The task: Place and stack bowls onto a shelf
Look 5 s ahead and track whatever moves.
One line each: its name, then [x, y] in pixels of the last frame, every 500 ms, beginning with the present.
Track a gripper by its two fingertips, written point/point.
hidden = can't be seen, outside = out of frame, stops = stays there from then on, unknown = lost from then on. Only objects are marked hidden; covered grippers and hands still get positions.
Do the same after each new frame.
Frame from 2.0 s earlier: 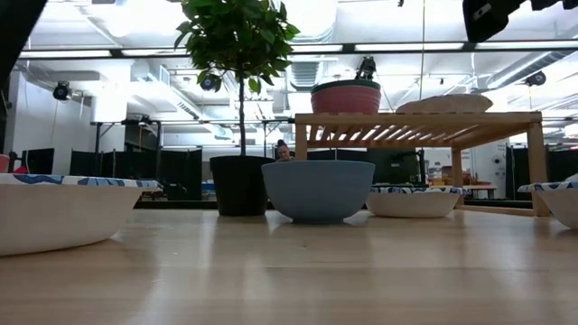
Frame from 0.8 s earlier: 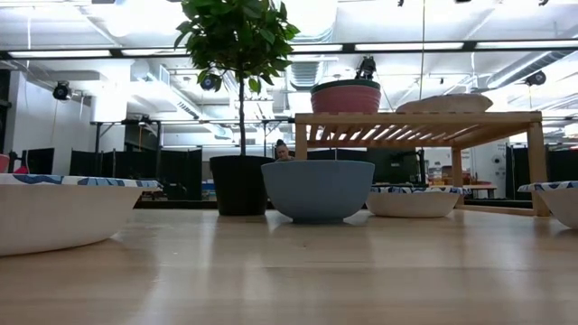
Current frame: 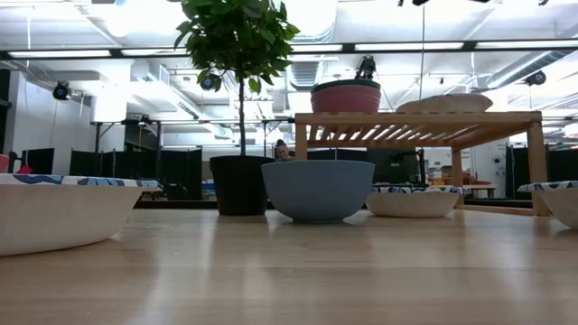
white paper bowl with blue pattern: [565, 204] [565, 204] [565, 204] [565, 204] [565, 204] [565, 204] [564, 204] [535, 162] [365, 47] [374, 20] [398, 41]
robot's right gripper: outside/[415, 2] [412, 43]/[415, 47] [424, 70]/[427, 74] [504, 93]/[510, 96] outside outside outside [534, 108]/[534, 108] outside outside [378, 36]/[378, 36]

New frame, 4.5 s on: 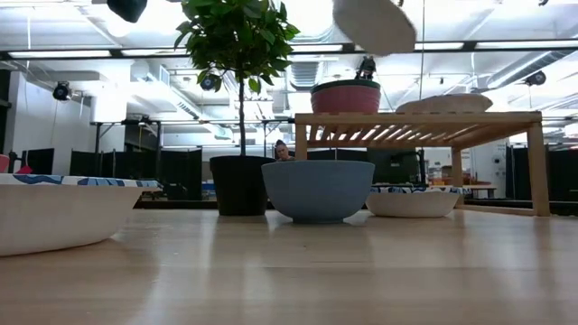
white paper bowl with blue pattern: [374, 20] [398, 41] [421, 61] [445, 82] [445, 90] [445, 97] stops
robot's left gripper: outside outside outside outside outside outside [181, 32]/[181, 32] [185, 27]/[185, 27] [187, 24]/[187, 24] stops
robot's right gripper: outside [378, 36]/[378, 36] [404, 47]/[404, 47] [439, 64]/[439, 64] [435, 70]/[438, 69] [414, 38]/[419, 40] [384, 25]/[386, 31] [345, 71]/[345, 76] [338, 149]/[336, 148] [335, 167]/[334, 165] [338, 183]/[338, 183]

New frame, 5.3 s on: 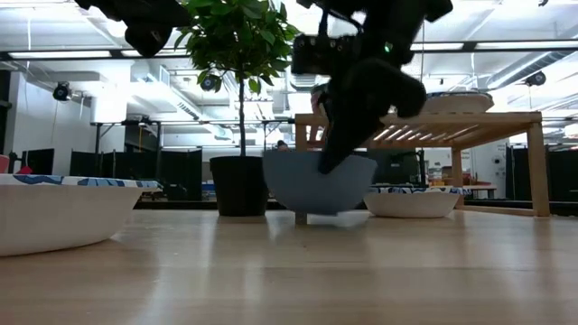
blue plastic bowl: [319, 181] [297, 110] [317, 40] [334, 37] [341, 51] [344, 70] [345, 72] [345, 74] stops
robot's right gripper: [327, 167]/[327, 167] [309, 94]/[309, 94] [328, 30]/[328, 30] [342, 23]/[342, 23] [351, 55]/[351, 55] [346, 59]/[346, 59] [345, 59]/[345, 59] [345, 58]/[345, 60] [346, 41]/[347, 44] [324, 32]/[324, 32] [334, 55]/[334, 55]

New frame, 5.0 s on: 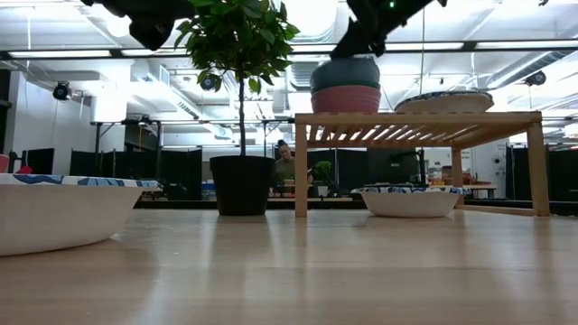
robot's right gripper: [334, 55]/[334, 55] [337, 55]/[337, 55] [366, 50]/[366, 50] [370, 73]/[370, 73] [339, 78]/[339, 78] [326, 87]/[326, 87] [331, 49]/[331, 49] [345, 6]/[345, 6] [406, 50]/[406, 50] [425, 126]/[425, 126] [434, 160]/[428, 156]

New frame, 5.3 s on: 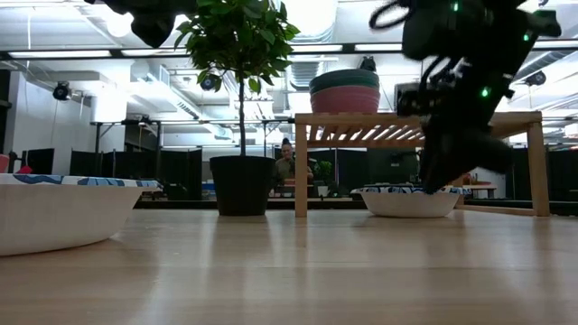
white paper bowl with blue pattern: [411, 201] [407, 183] [403, 165] [401, 128] [404, 62] [414, 21] [435, 61] [443, 87] [444, 94] stops
robot's left gripper: [194, 6]/[194, 6] [194, 6]/[194, 6] [194, 6]/[194, 6] [197, 11]/[197, 11] [197, 11]/[197, 11] [197, 11]/[197, 11] [197, 11]/[197, 11] [197, 11]/[197, 11] [197, 12]/[197, 12] [197, 16]/[197, 16] [163, 63]/[163, 63]
robot's right gripper: [429, 186]/[424, 174] [433, 209]/[430, 201] [428, 185]/[428, 185] [402, 80]/[402, 80] outside [415, 12]/[415, 12] [443, 64]/[443, 64] [444, 76]/[444, 74] [437, 70]/[440, 68] [398, 23]/[401, 28] outside

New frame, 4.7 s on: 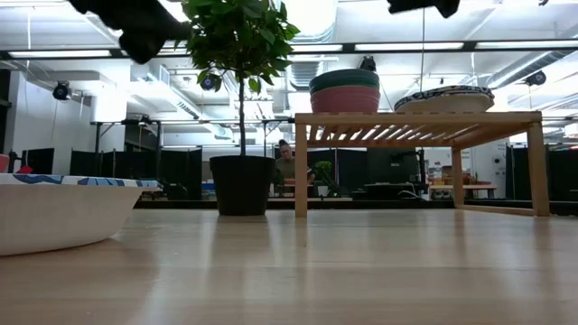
white paper bowl with blue pattern: [54, 212] [54, 212] [54, 212] [57, 210] [67, 201] [77, 191] [142, 149] [212, 104] [254, 86] [295, 68] [339, 48]
robot's left gripper: [189, 34]/[189, 34] [138, 86]/[138, 86] [97, 166]/[97, 166] [119, 189]/[109, 187] [104, 232]/[94, 233] [118, 189]/[118, 189] [171, 129]/[171, 129] [203, 113]/[203, 113] [208, 106]/[208, 106] [207, 89]/[206, 78] [196, 26]/[189, 3]
robot's right gripper: [388, 3]/[390, 10] outside outside outside outside outside [278, 16]/[283, 26] [256, 66]/[264, 68] [262, 72]/[262, 72] [265, 73]/[265, 73] [335, 21]/[335, 21]

